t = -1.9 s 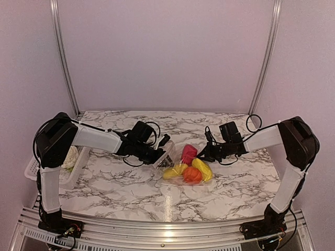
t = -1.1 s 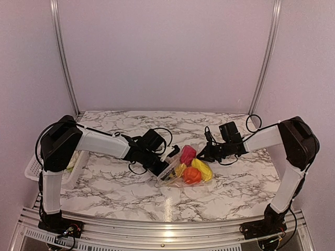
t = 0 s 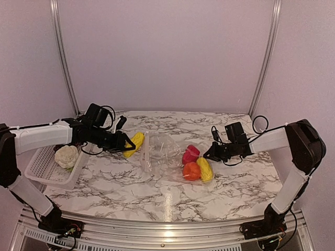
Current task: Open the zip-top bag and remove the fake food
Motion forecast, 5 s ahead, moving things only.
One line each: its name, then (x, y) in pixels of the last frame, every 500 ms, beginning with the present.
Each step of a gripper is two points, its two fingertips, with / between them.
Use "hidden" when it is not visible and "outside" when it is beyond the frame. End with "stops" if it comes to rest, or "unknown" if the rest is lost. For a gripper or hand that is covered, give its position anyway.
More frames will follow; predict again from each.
clear zip-top bag: (175, 159) (174, 161) (174, 161) (174, 162) (173, 162) (174, 162) (177, 164) (180, 168) (180, 172) (176, 174) (176, 174)
yellow toy corn cob: (133, 144) (89, 121) (65, 138) (73, 141) (76, 144) (76, 144) hidden hidden hidden hidden hidden
plump yellow toy vegetable: (205, 169) (204, 169) (204, 169) (204, 170) (203, 170) (202, 170) (199, 171) (195, 172) (197, 175) stops
orange toy pumpkin: (192, 171) (190, 170) (190, 170) (189, 170) (188, 170) (187, 170) (185, 172) (181, 176) (185, 181) stops
red toy bell pepper: (191, 155) (191, 154) (191, 154) (191, 154) (190, 154) (190, 155) (187, 155) (182, 157) (180, 161) stops
robot's left gripper: (129, 149)/(135, 148) (87, 128)/(91, 123) (63, 143)/(68, 137) (62, 140)/(72, 131) (105, 138)/(110, 135) (138, 156)/(141, 154) (162, 162)/(165, 161) (170, 172)/(175, 169) (166, 179)/(172, 177) (162, 181)/(166, 179) (164, 178)/(169, 176)
robot's right gripper: (204, 156)/(204, 156) (204, 156)/(204, 156) (204, 156)/(204, 156) (203, 156)/(203, 156) (202, 156)/(202, 156) (199, 158)/(199, 158) (192, 160)/(192, 160) (188, 163)/(188, 163) (188, 164)/(190, 165) (198, 156)/(204, 158) (190, 163)/(196, 164)

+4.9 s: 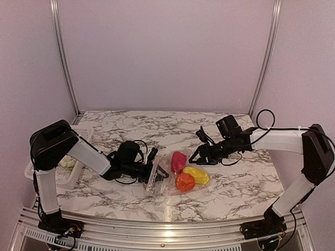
clear zip-top bag: (176, 174) (177, 173) (178, 173) (176, 177) (177, 178) (178, 179) (173, 178) (171, 178) (173, 178) (177, 180) (183, 181)
plump yellow toy vegetable: (196, 176) (194, 177) (188, 176) (184, 181) (183, 182) (182, 182) (178, 178) (178, 178) (178, 177) (180, 178) (184, 178)
orange toy pumpkin: (185, 182) (183, 183) (181, 184) (175, 189) (175, 191) (176, 192) (173, 189) (173, 188) (176, 190) (183, 192) (188, 191)
robot's left gripper: (163, 179)/(168, 176) (165, 178)/(170, 175) (170, 180)/(177, 178) (167, 184)/(173, 182) (163, 187)/(167, 190) (177, 184)/(181, 190) (150, 170)/(158, 175) (151, 176)/(158, 183) (162, 176)/(169, 181) (172, 182)/(176, 189) (179, 187)/(185, 198)
robot's right gripper: (189, 162)/(196, 163) (196, 172)/(204, 173) (195, 177)/(195, 177) (191, 182)/(191, 182) stops

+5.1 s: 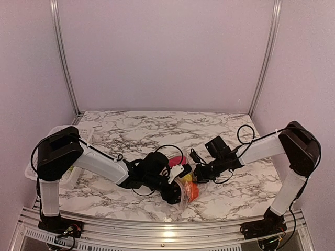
clear zip-top bag: (185, 181) (176, 180) (171, 178) (171, 173) stops
plump yellow toy vegetable: (185, 178) (171, 172) (166, 167) (169, 167) (172, 167) stops
orange toy pumpkin: (189, 191) (171, 180) (147, 173) (143, 166) (116, 150) (79, 137) (55, 139) (48, 155) (48, 171) (47, 169) (49, 167)
red toy bell pepper: (177, 163) (177, 161) (181, 161) (182, 159) (183, 157) (182, 155) (180, 154) (178, 153) (178, 153) (178, 153) (182, 156)
robot's left gripper: (182, 189)/(188, 200) (166, 183)/(171, 186) (142, 177)/(151, 181) (145, 168)/(151, 172) (115, 158)/(122, 158) (73, 137)/(79, 131) (50, 141)/(56, 135) (43, 158)/(52, 150) (48, 154)/(62, 143) (99, 145)/(107, 141) (128, 178)/(133, 176)
robot's right gripper: (189, 182)/(189, 182) (189, 185)/(189, 185) (190, 184)/(190, 184) (192, 182)/(192, 182) (197, 175)/(197, 175) (197, 174)/(197, 174) (196, 171)/(196, 171) (195, 169)/(195, 169) (195, 169)/(195, 169) (195, 168)/(195, 168) (197, 174)/(197, 174)

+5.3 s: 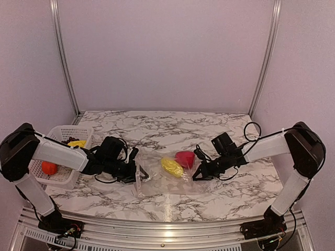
clear zip-top bag: (171, 174) (173, 174) (174, 173) (175, 172) (176, 177) (174, 180) (173, 182) (172, 184) (173, 185) (175, 186) (174, 178)
plump yellow toy vegetable: (172, 167) (174, 167) (175, 168) (172, 173) (166, 181) (161, 187) (161, 193) (168, 195) (169, 192) (168, 187) (149, 167)
red toy bell pepper: (185, 159) (187, 160) (187, 161) (181, 162) (181, 166) (180, 168) (179, 169) (178, 172) (179, 173) (181, 173) (184, 170)
robot's left gripper: (143, 179)/(148, 177) (154, 172)/(159, 170) (155, 170)/(161, 167) (161, 167)/(168, 163) (162, 171)/(173, 169) (152, 174)/(165, 176) (152, 178)/(169, 185) (152, 177)/(162, 190) (164, 181)/(167, 198) (164, 188)/(166, 200) (146, 176)/(154, 185)
robot's right gripper: (192, 179)/(192, 179) (199, 168)/(203, 170) (199, 151)/(206, 154) (192, 160)/(193, 161) (188, 168)/(188, 168) (190, 169)/(190, 169) (190, 169)/(190, 169) (190, 169)/(190, 169) (191, 170)/(191, 170) (192, 170)/(192, 170) (202, 163)/(202, 163)

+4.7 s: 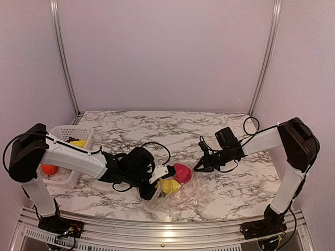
clear zip-top bag: (175, 187) (173, 174) (172, 170) (172, 170) (172, 170) (171, 170) (171, 170) (171, 170) (175, 175) (175, 180) (174, 181)
plump yellow toy vegetable: (167, 186) (140, 158) (116, 155) (94, 163) (72, 170) (65, 172) stops
red toy bell pepper: (182, 173) (186, 169) (187, 168) (187, 167) (187, 167) (187, 167) (187, 167) (187, 167) (187, 169) (185, 171) (184, 171)
robot's left gripper: (160, 184)/(164, 195) (135, 165)/(144, 171) (95, 130)/(105, 126) (70, 143)/(79, 136) (59, 169)/(69, 160) (58, 153)/(72, 137) (98, 139)/(106, 131) (137, 161)/(139, 160) (168, 168)/(169, 167) (170, 175)/(171, 174) (172, 179)/(172, 179)
robot's right gripper: (195, 169)/(195, 169) (204, 162)/(204, 162) (204, 162)/(204, 162) (204, 162)/(204, 162) (204, 160)/(204, 160) (204, 162)/(204, 162) (204, 162)/(204, 162) (204, 162)/(204, 162) (200, 165)/(200, 165) (195, 170)/(195, 170) (195, 170)/(195, 170)

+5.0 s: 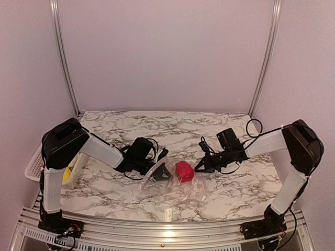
clear zip-top bag: (174, 181) (177, 181) (177, 179) (176, 177) (173, 178) (168, 176) (162, 173) (164, 175) (164, 175) (165, 174) (165, 172)
red toy bell pepper: (184, 172) (187, 172) (187, 172) (181, 177) (171, 183) (160, 179) (141, 165) (100, 140) (71, 137) (66, 140) (68, 135)
robot's left gripper: (172, 179)/(172, 179) (178, 181)/(180, 180) (177, 177)/(183, 172) (180, 173)/(187, 165) (177, 175)/(181, 171) (165, 169)/(169, 166) (146, 156)/(151, 153) (104, 126)/(109, 121) (65, 131)/(71, 125) (56, 139)/(65, 128) (77, 121)/(87, 110)
robot's right gripper: (195, 170)/(195, 170) (194, 171)/(194, 171) (194, 171)/(194, 171) (188, 172)/(188, 172) (180, 169)/(180, 169) (189, 167)/(189, 167) (195, 170)/(195, 170) (197, 171)/(197, 171) (196, 168)/(196, 168) (197, 167)/(197, 167) (195, 159)/(195, 159)

